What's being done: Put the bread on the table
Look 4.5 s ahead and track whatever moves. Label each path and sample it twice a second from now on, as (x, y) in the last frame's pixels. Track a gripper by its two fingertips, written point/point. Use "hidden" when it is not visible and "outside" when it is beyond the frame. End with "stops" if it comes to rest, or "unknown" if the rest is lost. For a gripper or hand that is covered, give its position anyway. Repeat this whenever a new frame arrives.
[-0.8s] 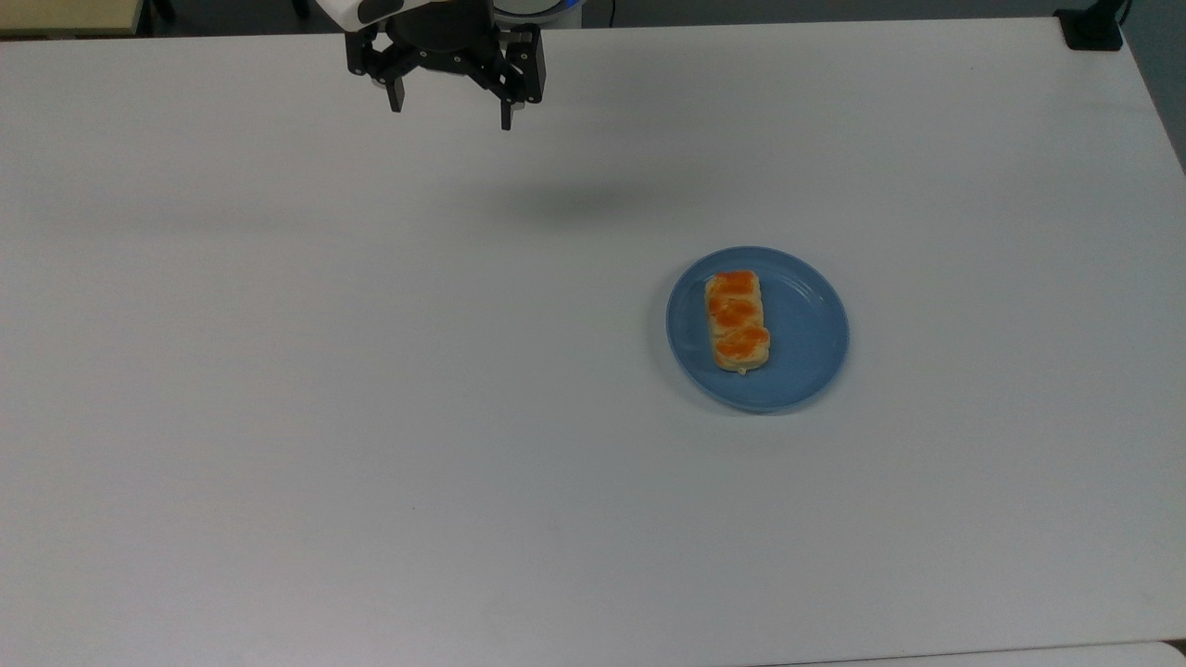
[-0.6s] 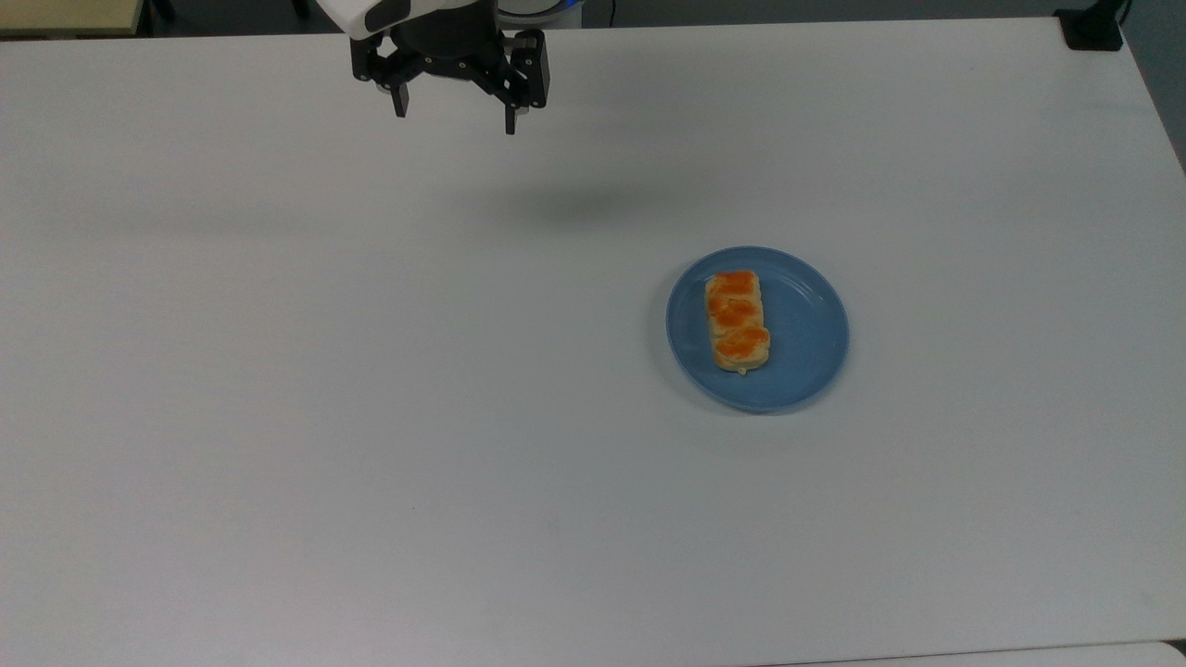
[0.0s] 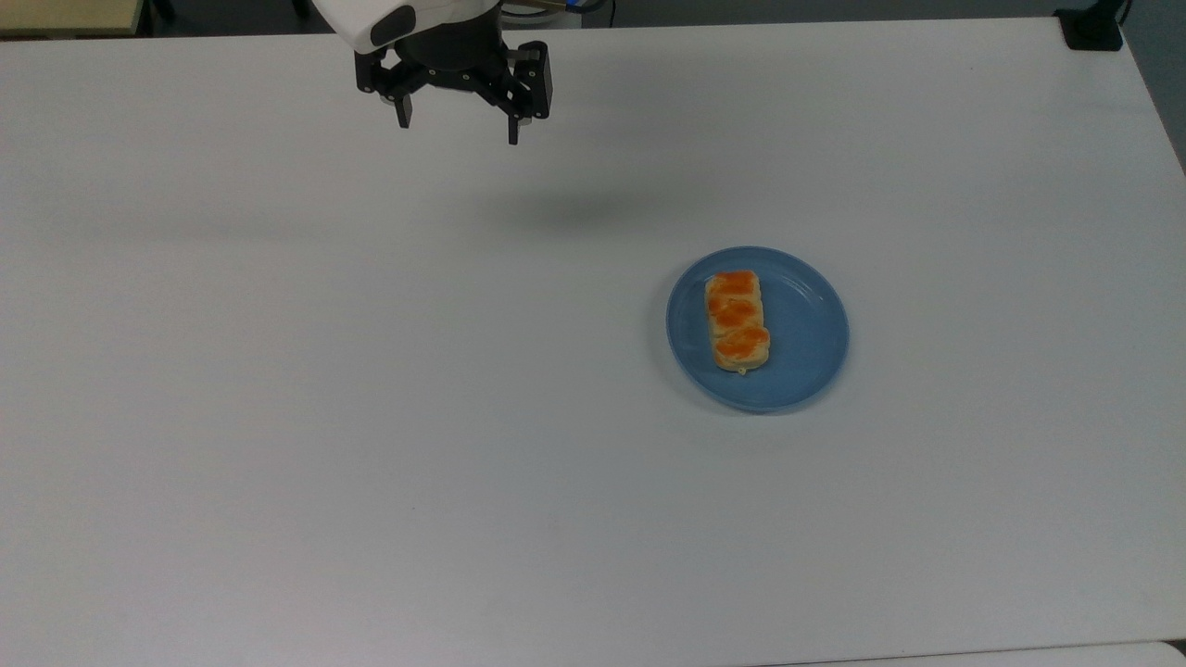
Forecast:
golden bread roll: (738, 322) (738, 322) (738, 322) (734, 322) (737, 312) (721, 181) (727, 171) stops
gripper: (412, 123)/(509, 137) (554, 189)/(648, 195) (668, 286)/(750, 292) (695, 315)/(762, 321) (732, 309)/(750, 310) (720, 173)/(730, 172) (726, 154)/(736, 154) (700, 158)/(756, 159) (580, 105)/(670, 107) (408, 88)/(506, 90)

